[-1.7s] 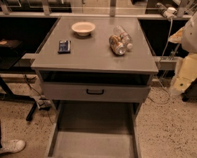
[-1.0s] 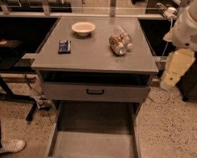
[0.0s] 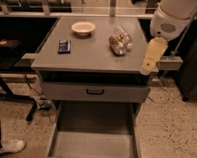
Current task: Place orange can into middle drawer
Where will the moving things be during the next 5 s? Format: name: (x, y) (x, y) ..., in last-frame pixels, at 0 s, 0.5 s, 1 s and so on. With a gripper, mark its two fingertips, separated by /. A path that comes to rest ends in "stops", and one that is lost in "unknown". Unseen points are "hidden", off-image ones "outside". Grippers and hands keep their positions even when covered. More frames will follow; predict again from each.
dark blue snack bar: (64, 47) (64, 47) (64, 47) (66, 48) (67, 47) (68, 46) stops
robot gripper: (144, 73)/(152, 33) (112, 53)/(127, 29) (90, 45)/(109, 30) (63, 52)/(82, 38) (64, 50)/(84, 37) (79, 44)/(100, 31) (84, 42)/(105, 30) (86, 43)/(107, 30) (93, 43)/(114, 31) (96, 46)/(117, 34) (98, 49)/(120, 36)

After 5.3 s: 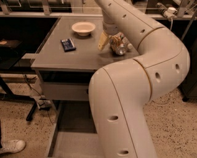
orange can: (118, 45) (118, 45) (119, 45) (118, 46) (116, 46) (118, 44) (119, 43) (119, 43) (119, 42) (119, 41) (118, 39)
robot gripper: (100, 51)/(123, 38) (100, 54)/(124, 40) (100, 56)/(125, 41) (98, 56)/(124, 42) (98, 56)/(123, 42) (106, 53)/(123, 42) (113, 49)/(123, 43) (113, 49)/(123, 42) (113, 49)/(123, 42) (112, 47)/(123, 40) (111, 45)/(123, 38)

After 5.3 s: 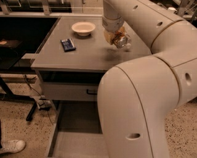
orange can: (118, 38) (121, 44) (125, 49) (129, 56) (134, 68) (137, 76) (140, 82) (136, 103) (135, 113) (127, 125) (119, 133)
robot gripper: (111, 44)/(123, 37) (114, 49)/(127, 42) (117, 54)/(131, 47) (121, 61)/(135, 54) (125, 73)/(141, 65) (128, 80)/(145, 73) (131, 86)/(149, 78) (126, 106)/(144, 99) (124, 115)/(143, 108) (116, 126)/(135, 120) (108, 134)/(127, 128)

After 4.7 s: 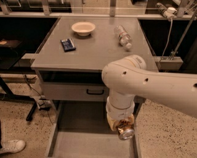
orange can: (124, 129) (116, 135) (108, 139) (96, 139) (92, 140) (92, 140) (91, 138) (90, 137) (89, 137) (91, 138) (93, 139)
robot gripper: (114, 130)/(132, 124) (106, 136)/(124, 130) (98, 139)/(116, 134) (87, 138)/(104, 135) (84, 139)/(99, 137) (84, 139)/(99, 138) (85, 137)/(98, 138) (84, 136)/(97, 138) (83, 135)/(96, 138) (85, 136)/(97, 139) (88, 136)/(99, 139)

